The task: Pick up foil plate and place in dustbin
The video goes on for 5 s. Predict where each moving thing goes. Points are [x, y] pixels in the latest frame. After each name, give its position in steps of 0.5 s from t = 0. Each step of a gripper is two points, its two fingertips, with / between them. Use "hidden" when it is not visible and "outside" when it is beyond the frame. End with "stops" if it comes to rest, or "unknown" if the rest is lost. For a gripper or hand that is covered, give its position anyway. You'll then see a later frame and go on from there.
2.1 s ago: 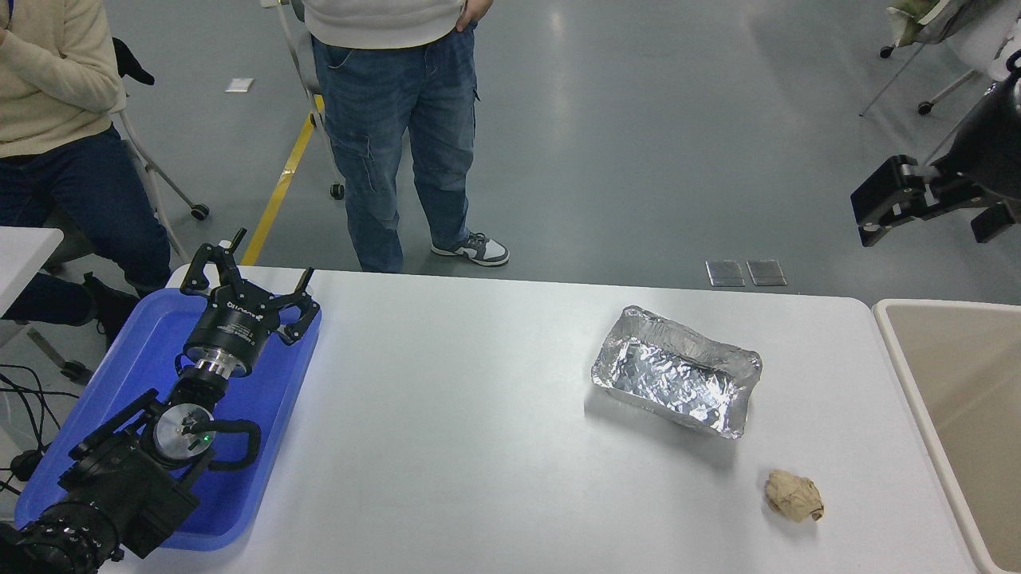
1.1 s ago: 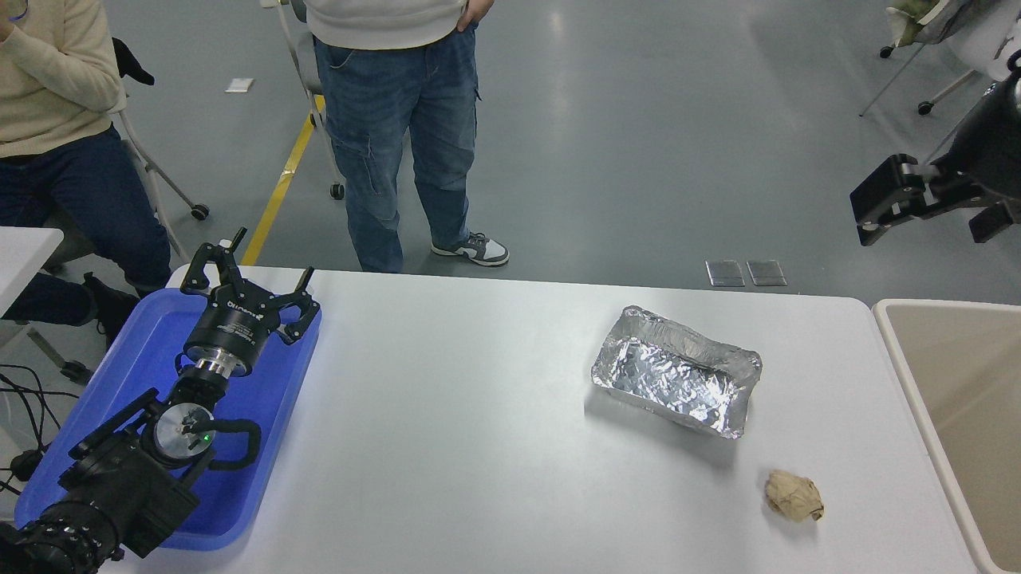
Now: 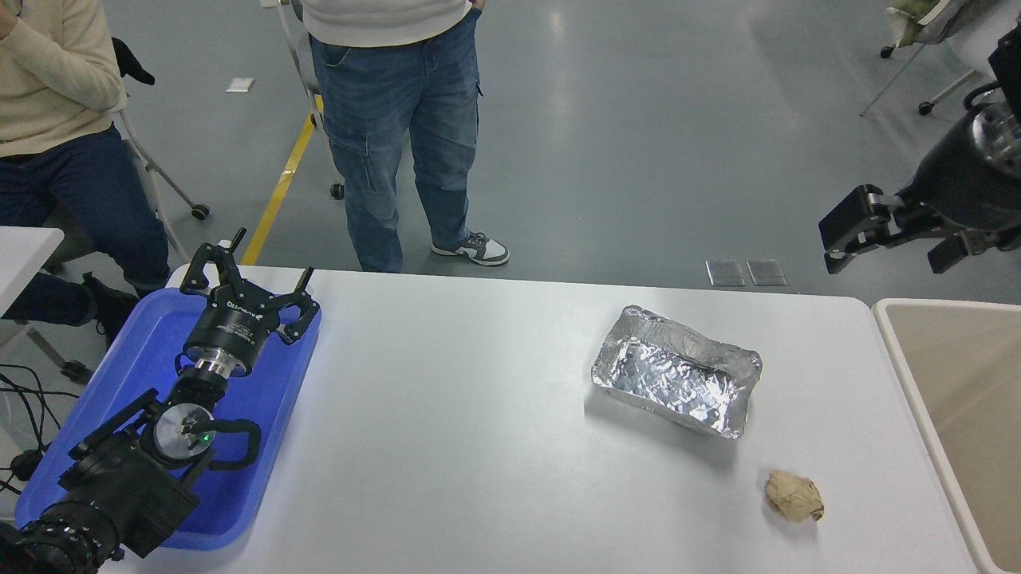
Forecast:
silver foil tray: [676, 371] [676, 371] [676, 371] [676, 371] [676, 371] [676, 371] [676, 371] [683, 378] [687, 373] [716, 336] [752, 256]
robot's right gripper: [840, 260]/[938, 261] [826, 296]/[917, 307] [802, 324]/[882, 346] [762, 330]/[832, 353] [734, 359]/[799, 376] [726, 388]/[783, 406] [737, 401]/[752, 408] [739, 418]/[739, 418] [748, 415]/[748, 415] [785, 389]/[785, 389] [844, 282]/[844, 282]

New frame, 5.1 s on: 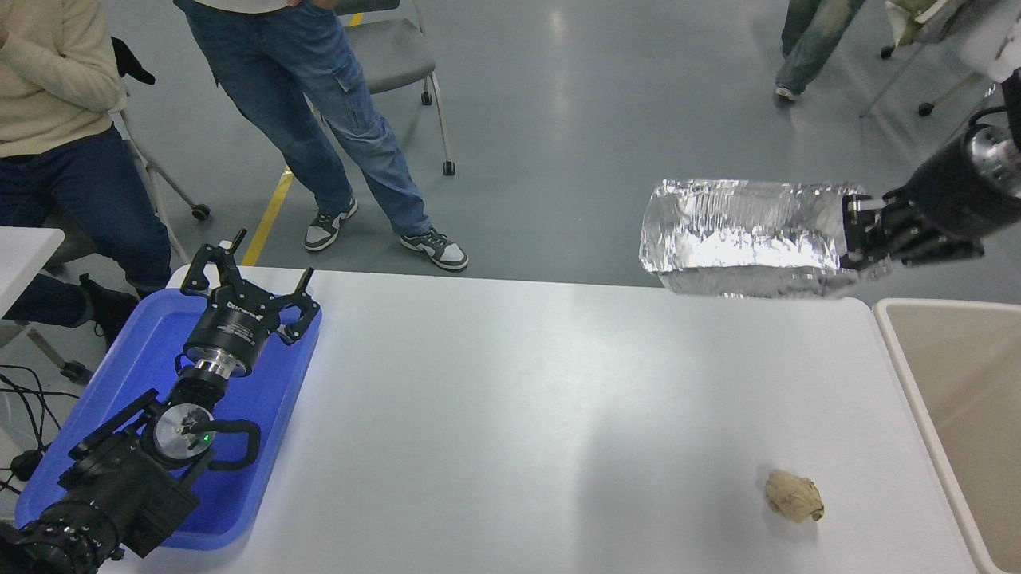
silver foil tray: [759, 238] [781, 206] [872, 215] [998, 228] [1019, 272] [1019, 325] [1019, 373] [1019, 397] [1019, 387] hidden hidden
robot's right gripper: [852, 262]/[852, 262] [883, 230]/[883, 230] [988, 250]/[988, 250] outside outside outside outside outside outside outside outside

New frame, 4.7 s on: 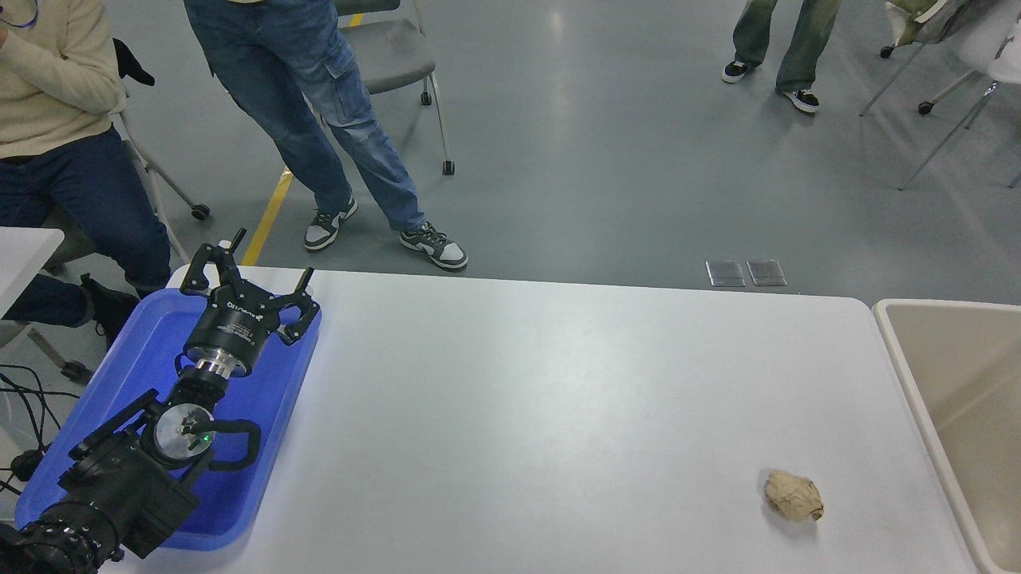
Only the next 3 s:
robot's right gripper: outside outside [1016, 406]/outside [925, 389]/[1006, 424] [842, 403]/[925, 426] [829, 344]/[918, 351] [861, 284]/[962, 283]

